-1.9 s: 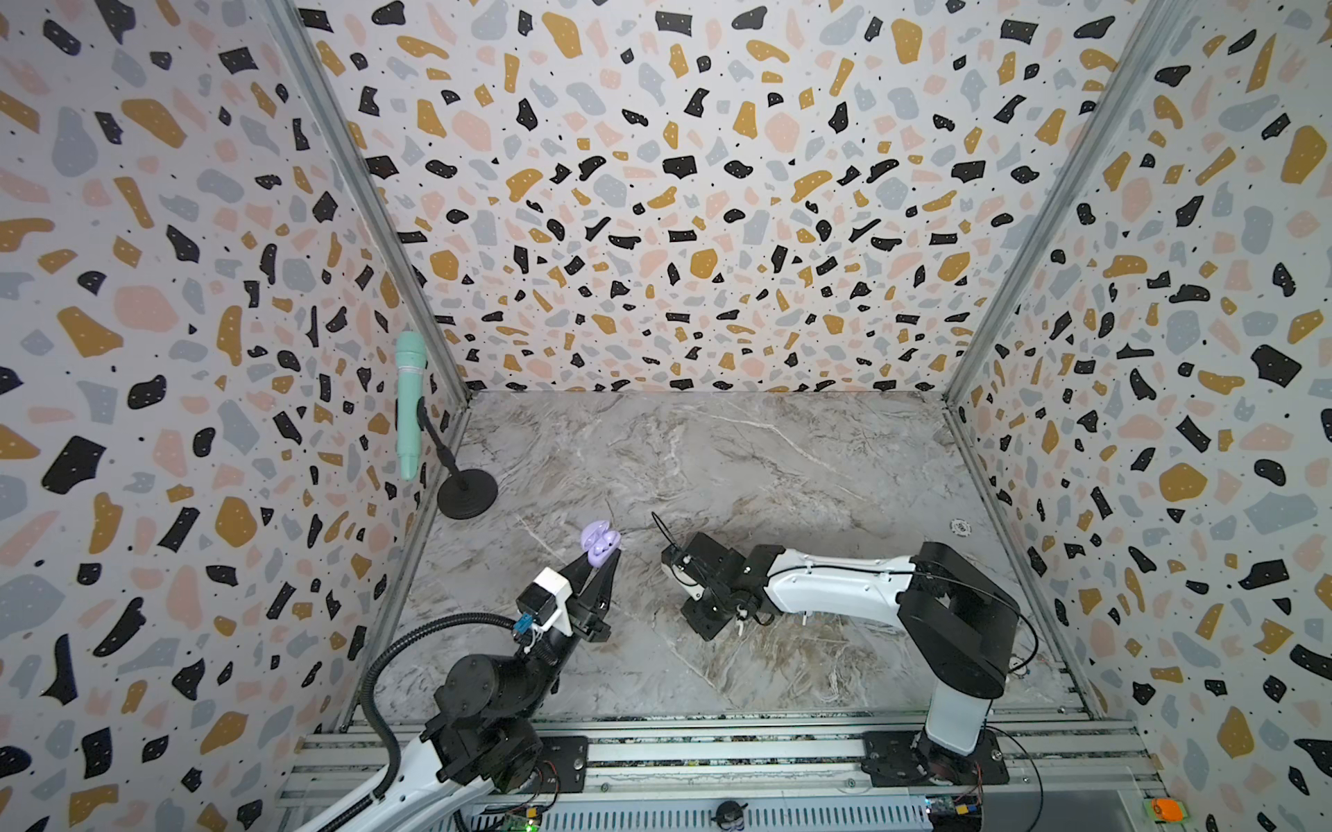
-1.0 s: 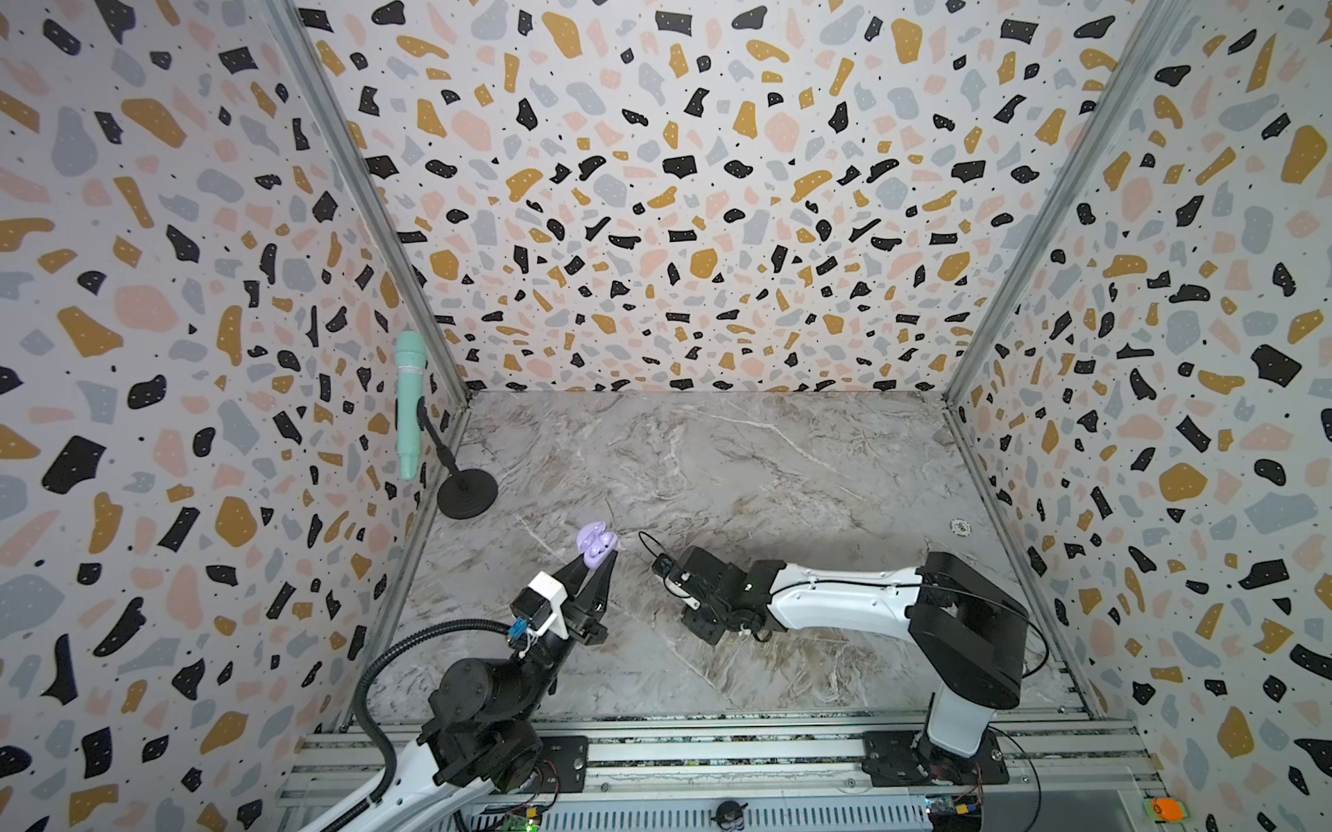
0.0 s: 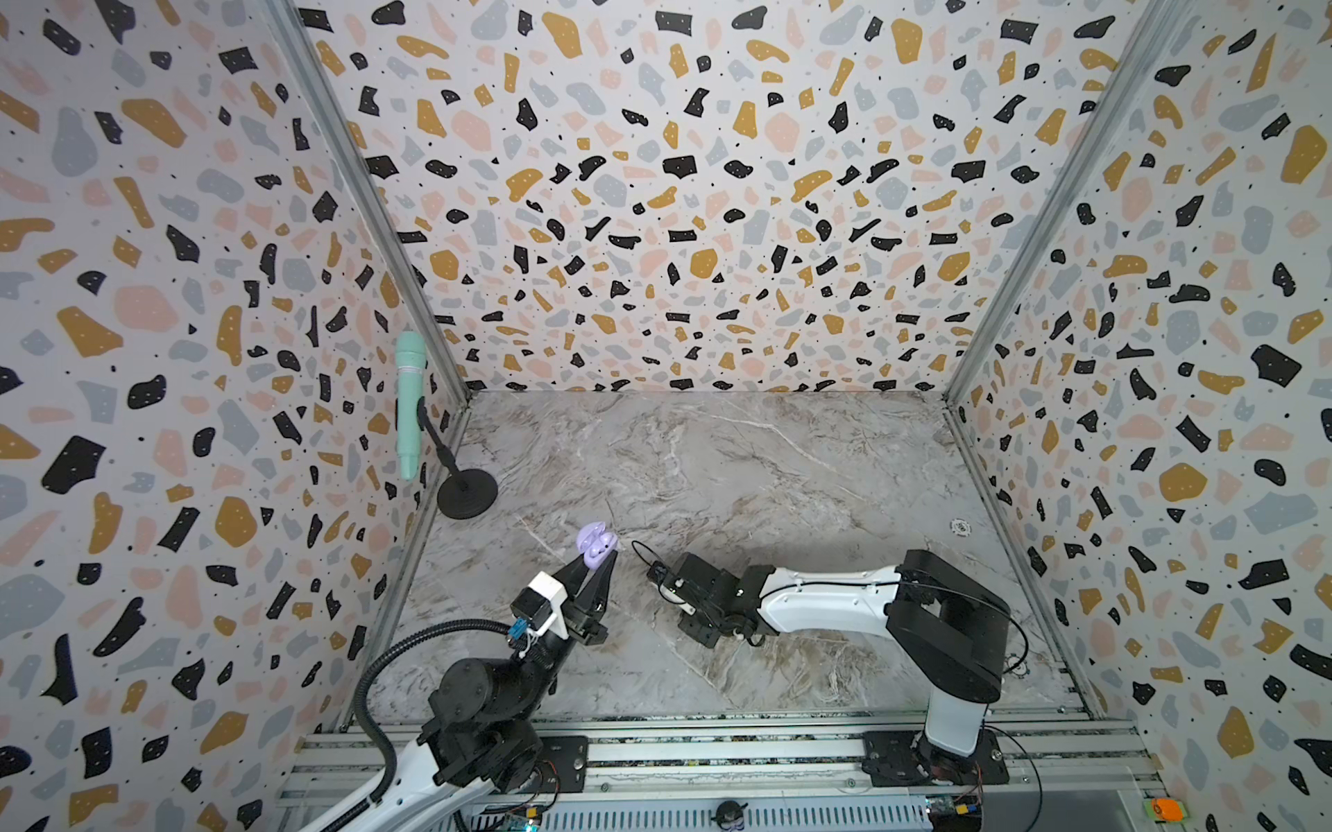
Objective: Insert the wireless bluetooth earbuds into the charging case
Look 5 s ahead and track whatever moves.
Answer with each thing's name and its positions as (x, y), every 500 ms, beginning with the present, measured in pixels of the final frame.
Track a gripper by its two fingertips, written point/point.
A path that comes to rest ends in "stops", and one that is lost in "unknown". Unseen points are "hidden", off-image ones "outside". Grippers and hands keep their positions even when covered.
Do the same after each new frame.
robot's right gripper: (691, 615)/(698, 604) (686, 610)/(693, 598) (687, 611)/(693, 602) (693, 603)/(700, 596) (696, 617)/(705, 607) (699, 614)/(706, 605) (705, 602)/(713, 594) (686, 617)/(694, 609) (667, 617)/(675, 609) (660, 593)/(669, 583) (669, 599)/(681, 583)

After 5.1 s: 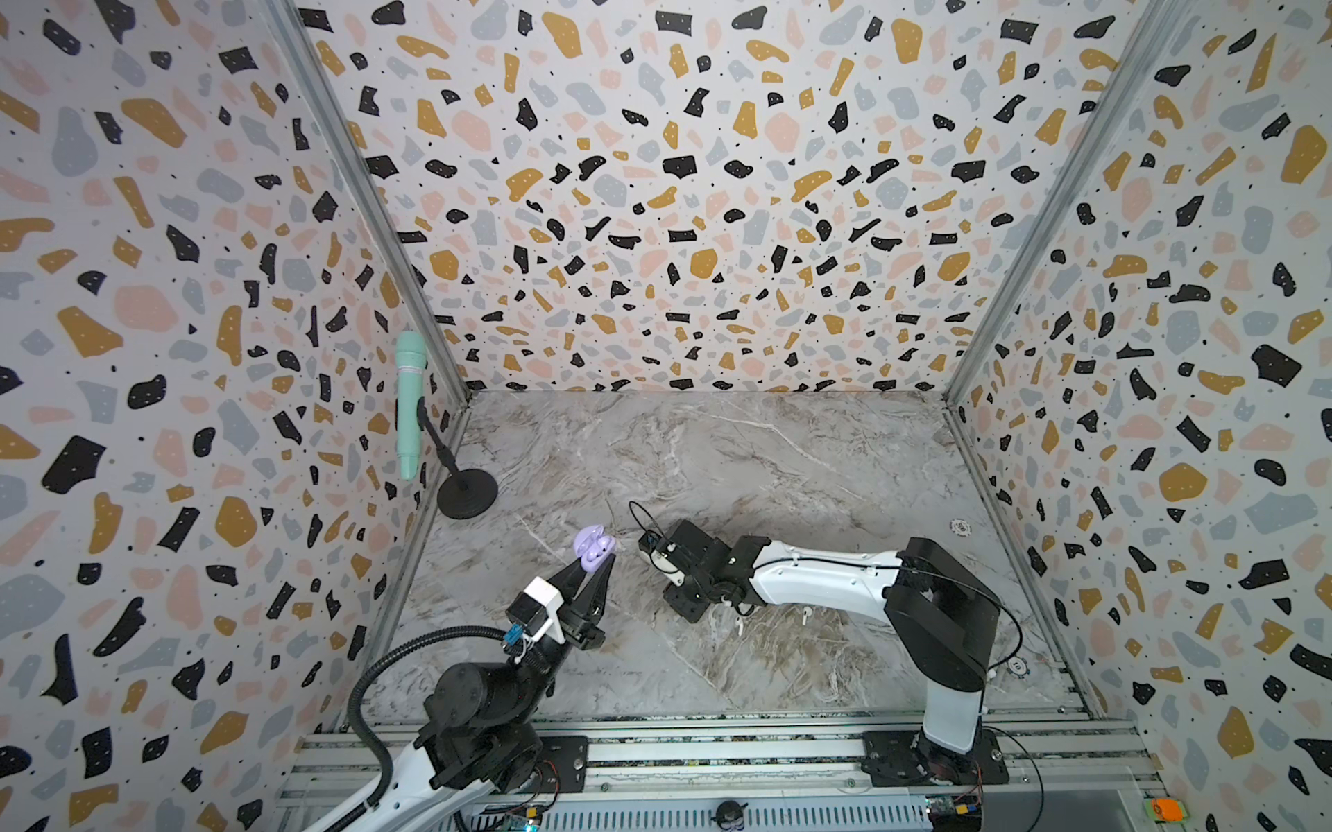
purple charging case: (593, 547) (593, 547) (593, 547) (593, 547) (594, 547) (598, 547) (603, 547) (608, 548) (614, 549) stops
robot's left gripper: (600, 546)/(613, 554) (600, 546)/(613, 554) (600, 546)/(613, 554) (600, 546)/(613, 554) (600, 546)/(613, 554) (604, 546)/(617, 554) (610, 547)/(623, 556) (615, 548)/(627, 557) (618, 549)/(630, 558) (624, 551)/(636, 560) (629, 552)/(640, 561)
robot's right gripper: (671, 600)/(683, 584) (675, 610)/(685, 595) (677, 608)/(684, 598) (682, 598)/(688, 592) (693, 597)/(699, 593) (701, 596)/(708, 593) (704, 586)/(710, 585) (709, 585)/(714, 584) (708, 573)/(712, 572) (710, 559)/(713, 558) (715, 552)/(723, 549)

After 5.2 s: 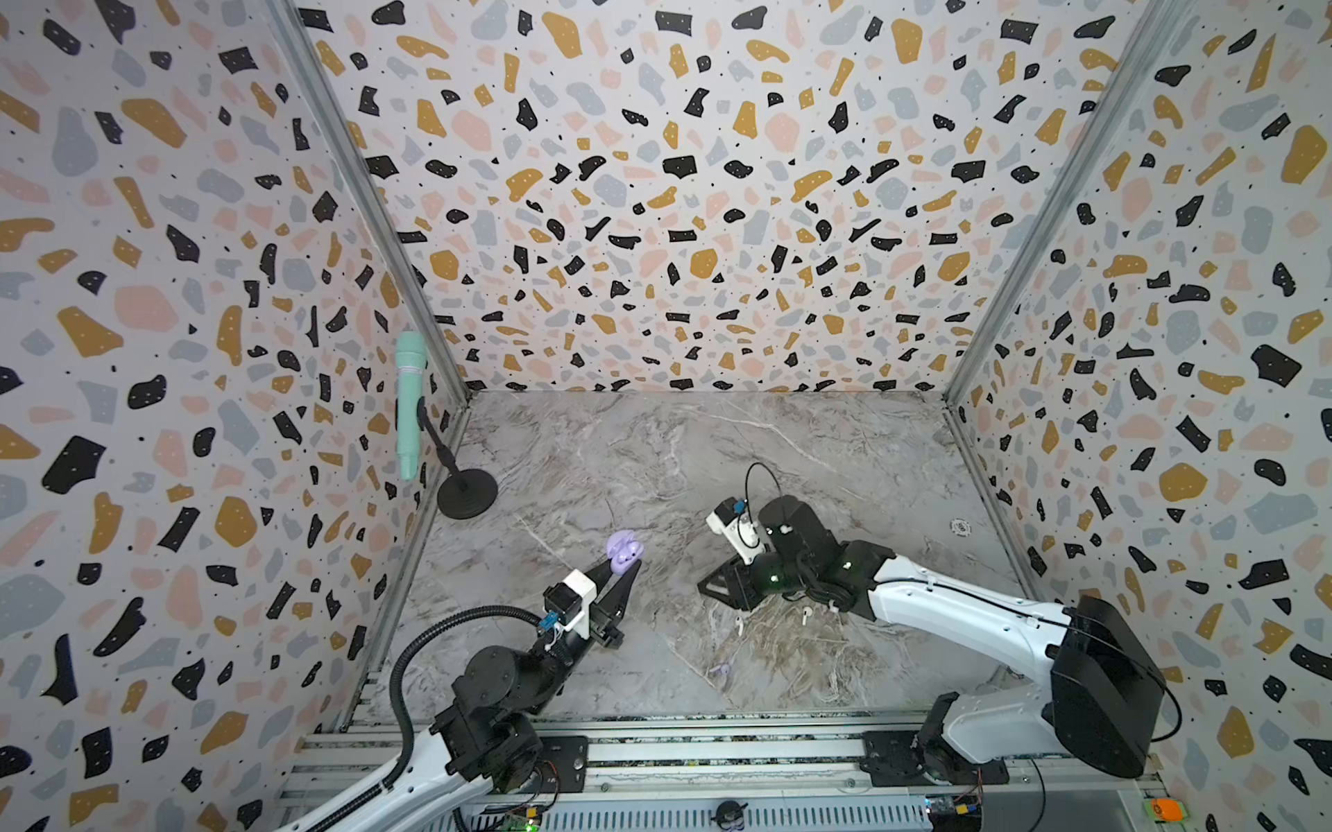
robot's right gripper: (698, 591)/(709, 583) (712, 666)/(745, 662) (691, 642)/(733, 668) (710, 658)/(734, 678) (718, 662)/(736, 679) (717, 662)/(731, 675) (716, 667)/(727, 675) (703, 660)/(711, 664) (702, 653)/(712, 655) (694, 628)/(715, 629) (694, 635)/(715, 636)

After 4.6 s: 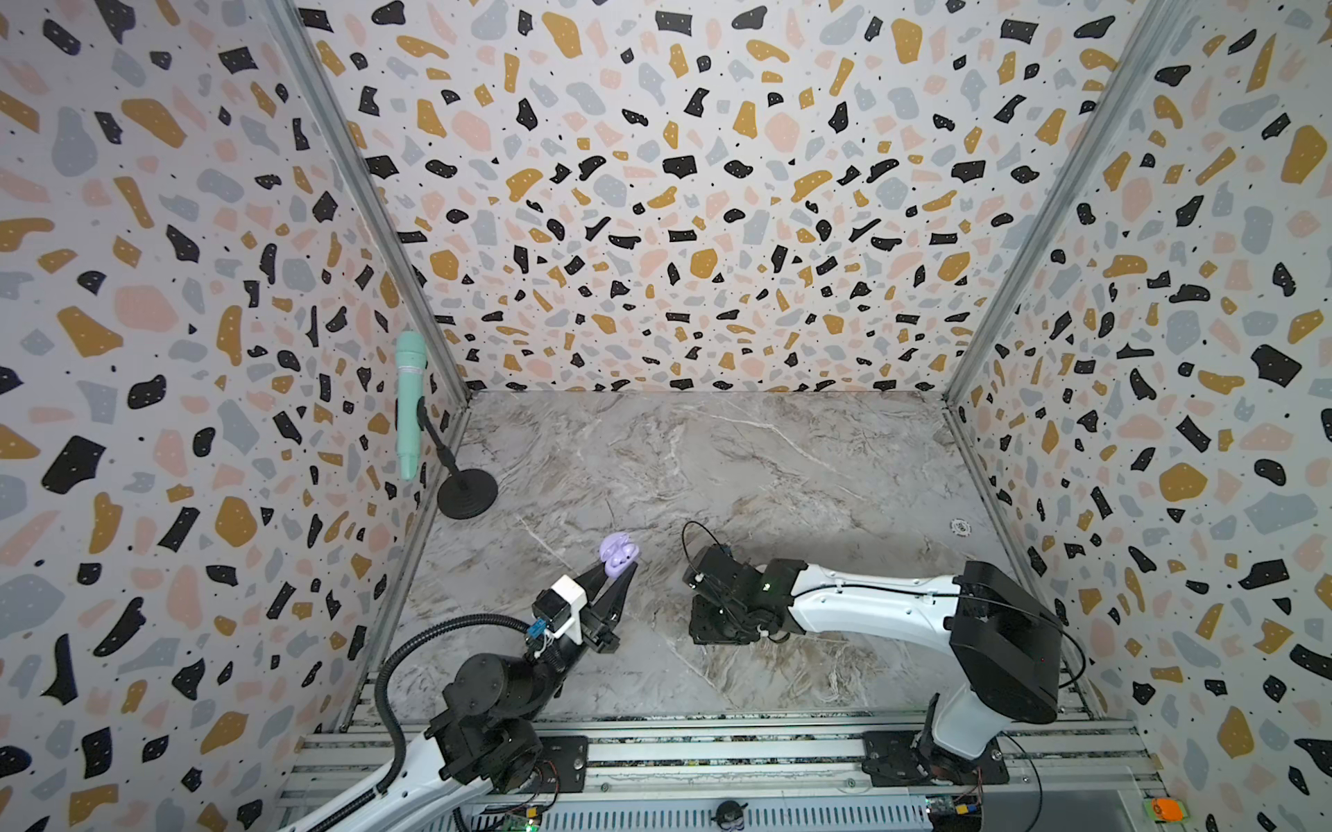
purple charging case: (618, 553) (620, 553) (620, 553) (620, 553) (625, 554) (633, 556) (641, 557) (648, 557) (655, 555) (662, 554) (664, 561)
robot's left gripper: (623, 553)/(635, 563) (624, 554)/(636, 564) (625, 555)/(636, 564) (625, 555)/(636, 564) (627, 555)/(639, 565) (635, 557)/(647, 566) (643, 559)/(654, 568) (651, 561)/(661, 571) (658, 566)/(668, 575) stops
robot's right gripper: (691, 629)/(715, 630) (694, 636)/(714, 637) (695, 640)/(710, 641) (695, 641)/(705, 643) (698, 640)/(708, 642) (707, 634)/(716, 635) (702, 625)/(710, 626) (708, 609)/(715, 610) (711, 597)/(717, 597) (709, 580)/(715, 579) (712, 565)/(718, 563)

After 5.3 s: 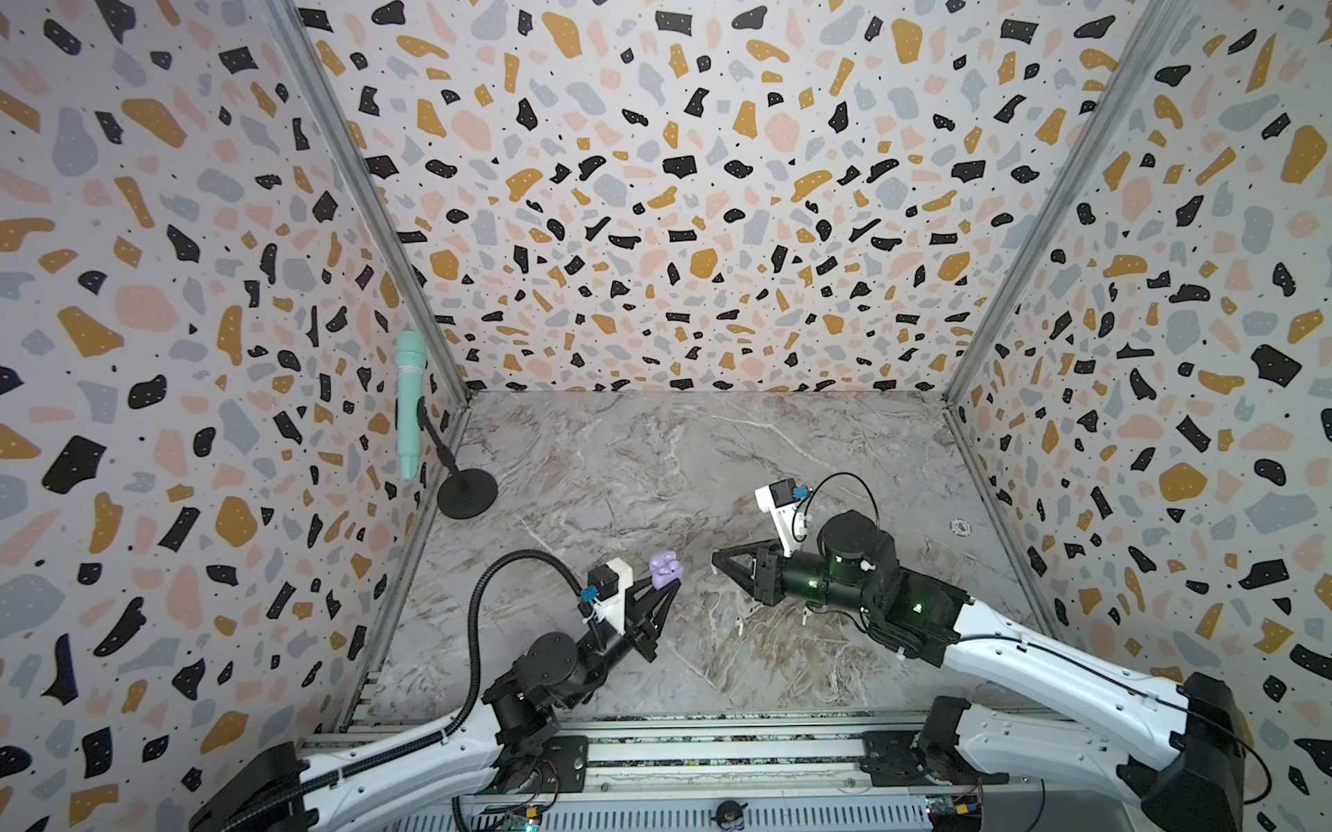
purple earbud: (712, 560) (697, 564) (681, 572) stops
robot's right gripper: (712, 559)/(718, 557) (699, 564)/(704, 561) (681, 573)/(686, 569) (678, 568)/(683, 564) (675, 573)/(680, 569) (675, 574)/(679, 571) (678, 577)/(681, 573) (678, 578)/(682, 574) (677, 582)/(682, 577) (675, 590)/(682, 582) (674, 594)/(682, 585)

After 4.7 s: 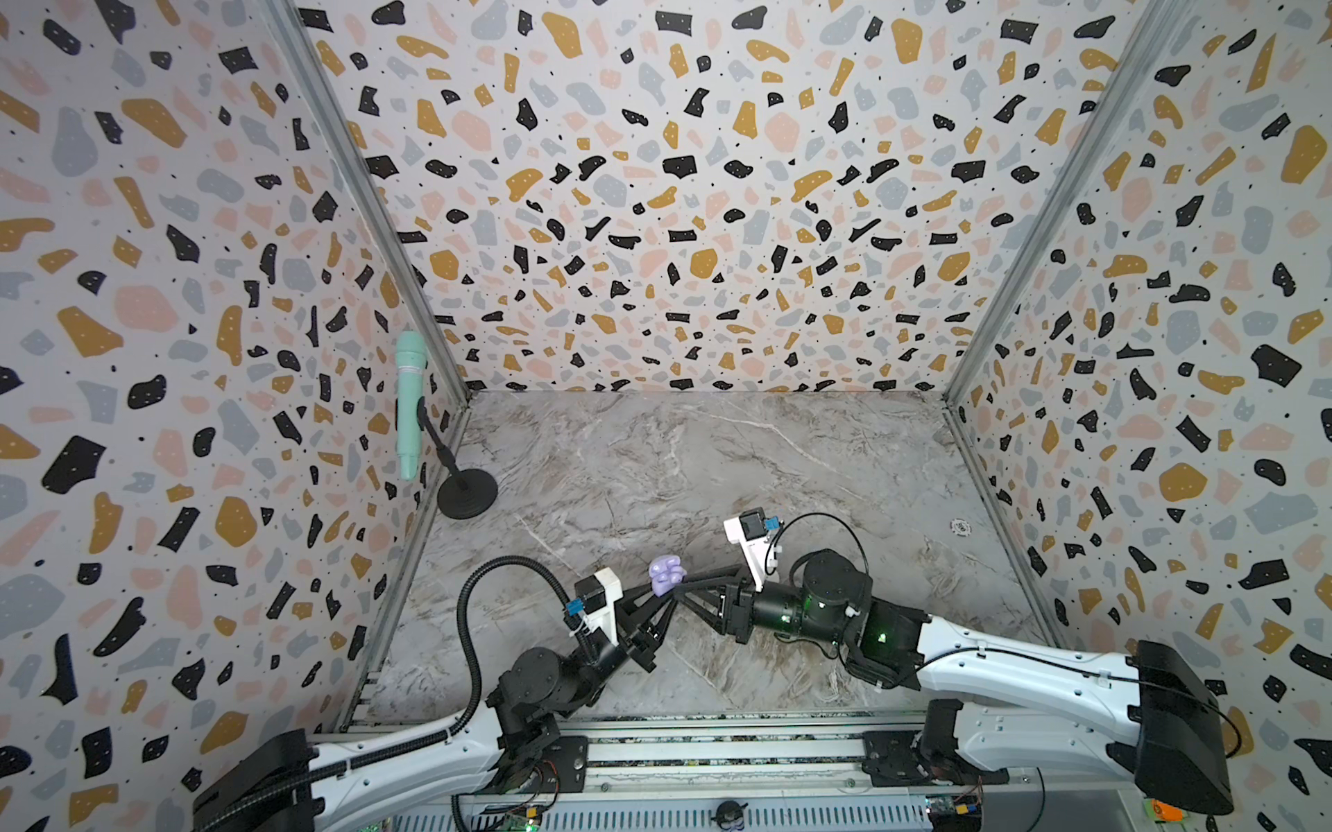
purple charging case: (666, 572) (666, 572) (669, 574) (672, 576) (680, 587) (687, 599) (691, 612) (693, 605) (691, 555) (685, 558) hidden
robot's left gripper: (672, 579)/(680, 588) (673, 579)/(681, 588) (675, 581)/(683, 590) (678, 584)/(686, 594) (686, 595)/(693, 606) (693, 607)/(699, 619) (696, 609)/(701, 621) (695, 604)/(702, 614) (692, 564)/(701, 567) (691, 566)/(701, 567) (674, 577)/(684, 577)
robot's right gripper: (674, 593)/(682, 584) (669, 597)/(681, 582) (664, 601)/(675, 584) (657, 602)/(669, 585) (707, 548)/(723, 520) (686, 612)/(690, 583) (698, 633)/(693, 595) (750, 589)/(748, 539) (753, 551)/(781, 535) (753, 563)/(781, 549) (751, 565)/(778, 550)

